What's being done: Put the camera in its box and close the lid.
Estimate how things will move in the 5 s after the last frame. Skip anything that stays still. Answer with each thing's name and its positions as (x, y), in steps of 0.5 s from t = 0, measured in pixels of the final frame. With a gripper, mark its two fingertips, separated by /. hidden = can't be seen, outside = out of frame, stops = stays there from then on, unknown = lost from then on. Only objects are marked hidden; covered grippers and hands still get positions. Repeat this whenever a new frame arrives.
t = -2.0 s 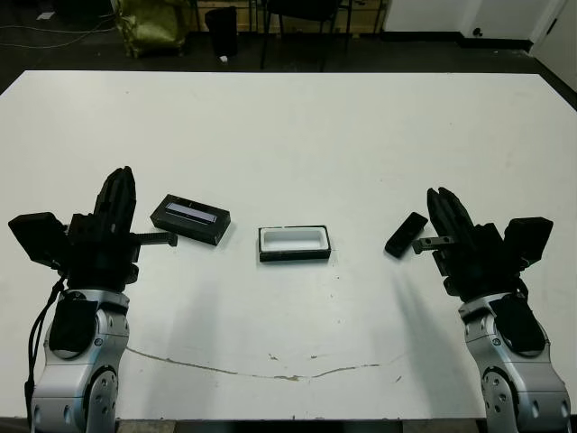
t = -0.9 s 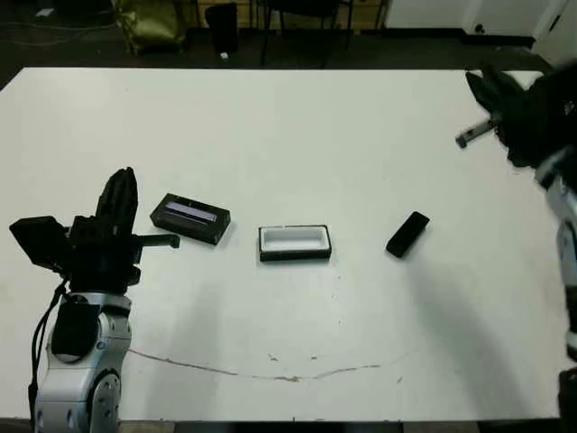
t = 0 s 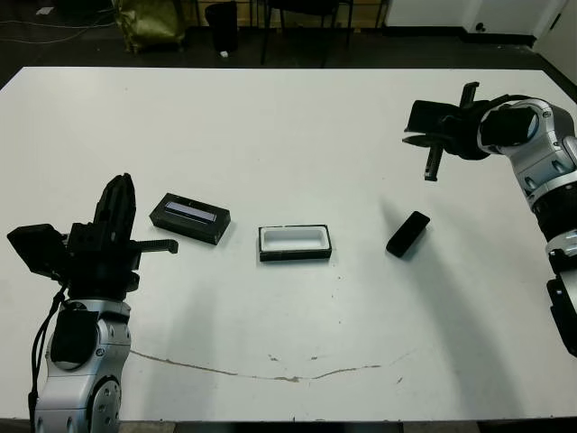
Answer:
small black camera: (408, 235) (408, 235) (408, 235) (411, 237) (414, 239) (417, 242) (420, 249) (424, 261) (426, 269) (427, 272) (427, 275)
right gripper: (402, 140)/(405, 130) (404, 166)/(405, 157) (396, 191)/(396, 183) (404, 201)/(403, 193) (411, 212)/(411, 204) (419, 222)/(418, 214) (412, 235)/(411, 227) (416, 250)/(414, 241) (424, 258)/(422, 249) (431, 262)/(429, 253) (439, 267)/(437, 257)

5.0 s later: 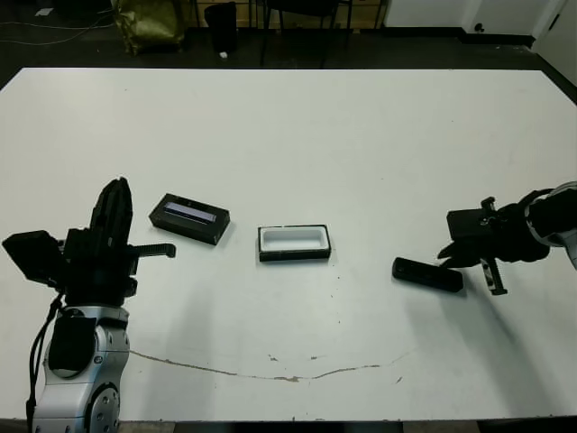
right gripper: (439, 267)/(437, 257) (451, 268)/(449, 258) (455, 244)/(455, 234) (460, 220)/(462, 211) (460, 200)/(464, 191) (443, 197)/(448, 184) (423, 245)/(440, 201) (420, 279)/(442, 219) (421, 303)/(444, 241) (418, 310)/(441, 253) (418, 297)/(438, 256)

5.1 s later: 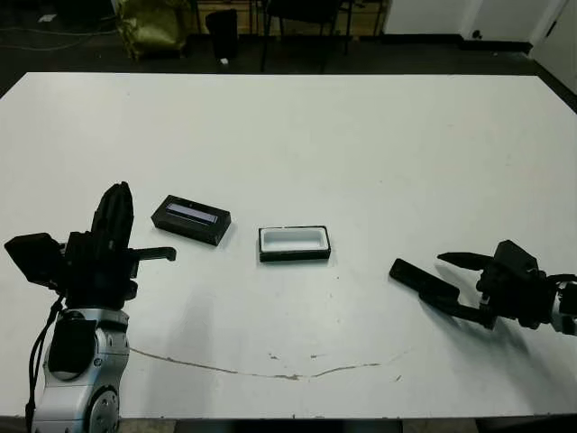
small black camera: (426, 283) (426, 283) (424, 285) (421, 287) (419, 288) (420, 289) (428, 276) (432, 270) stops
right gripper: (418, 294)/(437, 256) (422, 296)/(437, 255) (413, 298)/(429, 257) (400, 301)/(418, 260) (387, 304)/(407, 263) (392, 294)/(413, 255) (412, 274)/(424, 251) (429, 271)/(435, 259) (436, 283)/(445, 261) (439, 296)/(451, 254) (432, 303)/(453, 253)

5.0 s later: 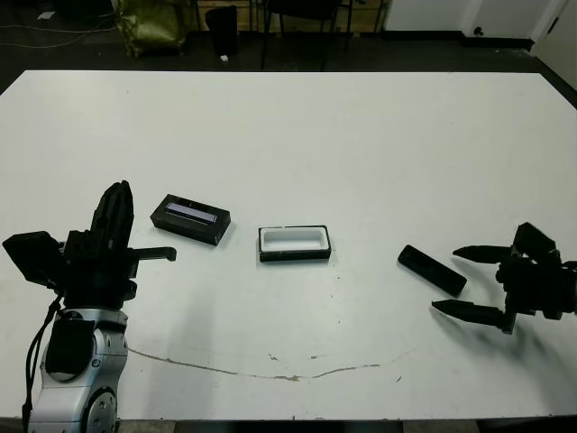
small black camera: (432, 270) (432, 270) (428, 275) (422, 283) (420, 280) (411, 255) (396, 220) (345, 205) (315, 208) (308, 216) (305, 223)
left gripper: (116, 183)/(124, 181) (115, 185)/(124, 183) (115, 185)/(124, 183) (115, 185)/(124, 183) (115, 184)/(124, 183) (117, 185)/(125, 183) (119, 187)/(127, 185) (122, 190)/(130, 188) stops
right gripper: (432, 303)/(453, 253) (423, 300)/(441, 256) (419, 309)/(432, 266) (419, 312)/(428, 276) (421, 302)/(427, 276) (415, 272)/(421, 250) (401, 237)/(407, 214) (353, 222)/(357, 197) (324, 222)/(326, 198) (319, 229)/(318, 204) (316, 235)/(314, 211)

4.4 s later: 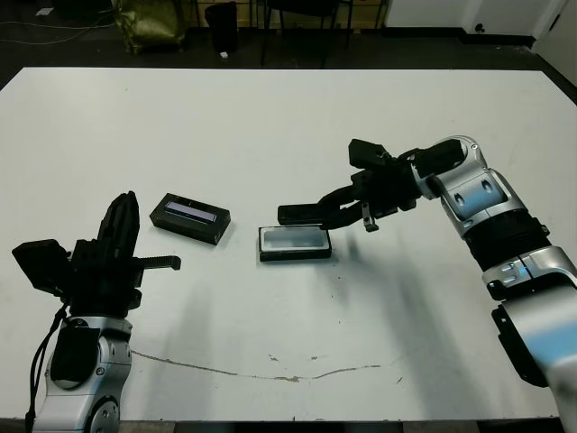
small black camera: (309, 215) (305, 222) (302, 229) (298, 235) (294, 238) stops
left gripper: (124, 193)/(132, 191) (124, 193)/(132, 192) (125, 194)/(133, 192) (126, 194)/(134, 193) (127, 196)/(135, 194) (128, 198)/(136, 197) (127, 199)/(135, 198) (127, 199)/(135, 198) (112, 185)/(121, 183) (137, 140)/(145, 143) (181, 98)/(185, 107)
right gripper: (319, 227)/(319, 203) (316, 234)/(315, 210) (314, 241)/(311, 217) (310, 245)/(306, 222) (306, 248)/(300, 225) (303, 248)/(298, 225) (302, 260)/(290, 230) (308, 275)/(285, 215) (331, 191)/(354, 139) (366, 179)/(394, 148) (400, 207)/(410, 202)

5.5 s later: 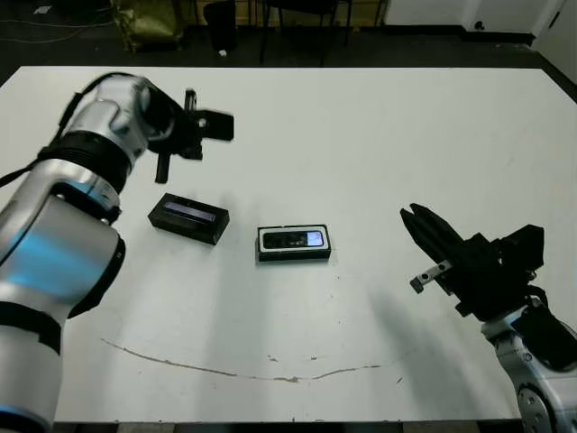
black box lid: (190, 219) (189, 220) (188, 221) (185, 223) (181, 226) (178, 233) (178, 238) (178, 245) (179, 254) (181, 260) (181, 260)
left gripper: (192, 144)/(190, 155) (183, 167)/(180, 176) (173, 190)/(170, 198) (168, 197)/(164, 204) (163, 201)/(159, 208) (159, 209)/(154, 217) (148, 218)/(143, 226) (146, 231)/(141, 239) (153, 244)/(148, 253) (157, 246)/(151, 254) (149, 223)/(144, 232)
right gripper: (401, 209)/(411, 204) (402, 212)/(412, 207) (404, 215)/(414, 210) (408, 214)/(418, 209) (412, 212)/(422, 208) stops

